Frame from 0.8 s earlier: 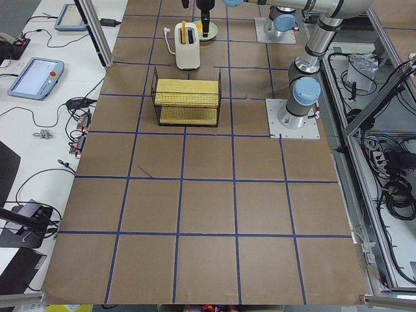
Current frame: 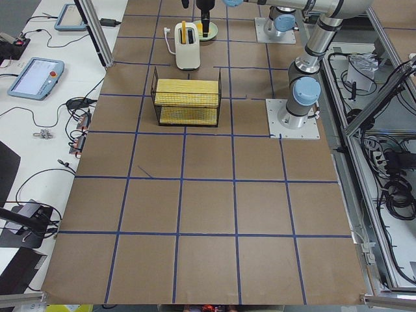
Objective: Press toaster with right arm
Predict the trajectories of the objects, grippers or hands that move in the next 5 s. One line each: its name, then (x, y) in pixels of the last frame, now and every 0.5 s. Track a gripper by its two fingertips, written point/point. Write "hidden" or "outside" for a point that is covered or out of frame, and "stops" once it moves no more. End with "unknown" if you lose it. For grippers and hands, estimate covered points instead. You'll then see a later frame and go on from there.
left gripper: outside outside outside (190, 13)/(191, 13) (188, 19)/(188, 19) (187, 23)/(187, 23) (186, 27)/(187, 27) (188, 21)/(189, 21) (191, 14)/(192, 14) (193, 10)/(194, 10) outside

